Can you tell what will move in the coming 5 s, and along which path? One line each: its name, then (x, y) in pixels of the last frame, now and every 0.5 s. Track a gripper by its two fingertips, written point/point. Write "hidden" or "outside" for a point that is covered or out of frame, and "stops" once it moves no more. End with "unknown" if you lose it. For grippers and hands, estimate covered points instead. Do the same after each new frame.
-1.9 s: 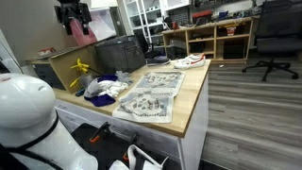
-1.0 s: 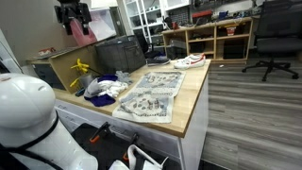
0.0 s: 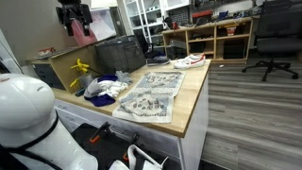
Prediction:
gripper: (88, 36)/(73, 36) (95, 44)/(81, 43) (110, 50)/(97, 48) (127, 54)/(115, 52) (129, 54)/(117, 52) (134, 59)/(123, 57) (145, 61)/(135, 59) (156, 61)/(147, 58) (160, 60)/(152, 58) (162, 67)/(153, 64) (165, 82)/(155, 78)

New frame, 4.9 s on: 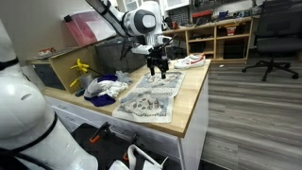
gripper: (164, 78)/(154, 75) (165, 84)/(154, 80) (165, 85)/(154, 82) (165, 101)/(154, 96) (170, 111)/(158, 106) (172, 120)/(160, 114) (173, 124)/(164, 119) (169, 124)/(167, 123) (159, 109)/(159, 109) (148, 89)/(148, 89) (154, 76)/(154, 76)

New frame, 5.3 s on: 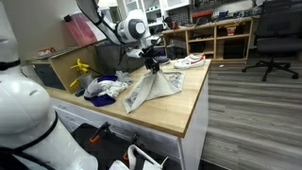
patterned white towel: (152, 88) (152, 86) (153, 84) (153, 82) stops
gripper: (155, 75)/(155, 75) (152, 72)/(152, 72) (152, 67)/(152, 67) (150, 65)/(150, 65) (148, 68)/(148, 68) (148, 67)/(148, 67) (147, 67)/(146, 67) (150, 64)/(146, 64) (153, 54)/(146, 52) (163, 56)/(156, 54) (170, 62)/(166, 58)

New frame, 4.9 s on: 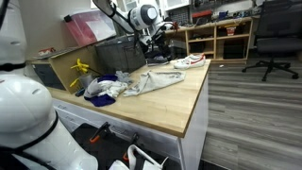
patterned white towel: (154, 82) (154, 82) (154, 82) (154, 82) (154, 82) (154, 82) (154, 82) (158, 83) (168, 89) (172, 90) (172, 90)
gripper: (170, 61)/(165, 57) (173, 69)/(171, 64) (175, 75)/(176, 71) (175, 78)/(176, 73) (173, 81)/(173, 76) (166, 80)/(166, 79) (166, 82)/(166, 82) (171, 85)/(171, 85) (182, 94)/(182, 94) (179, 92)/(178, 90) (159, 85)/(157, 81)

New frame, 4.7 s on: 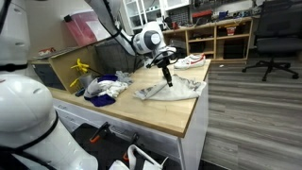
gripper: (172, 86)/(170, 84) (155, 88)/(152, 84) (146, 98)/(143, 95) (144, 97)/(143, 96) (143, 93)/(143, 93) (145, 78)/(145, 78) (149, 67)/(149, 67) (145, 70)/(145, 70) (133, 78)/(133, 78) (135, 79)/(131, 79) (148, 68)/(139, 67)

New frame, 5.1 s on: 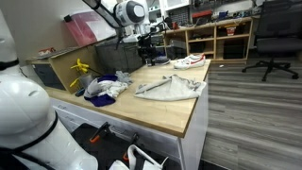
gripper: (153, 65)/(144, 64) (167, 64)/(158, 62) (175, 69)/(165, 68) (187, 66)/(175, 67) (189, 65)/(176, 65) (188, 70)/(176, 70) (180, 83)/(169, 81) (171, 89)/(165, 88) (166, 89)/(165, 89) (167, 93)/(167, 93) (166, 94)/(166, 94)

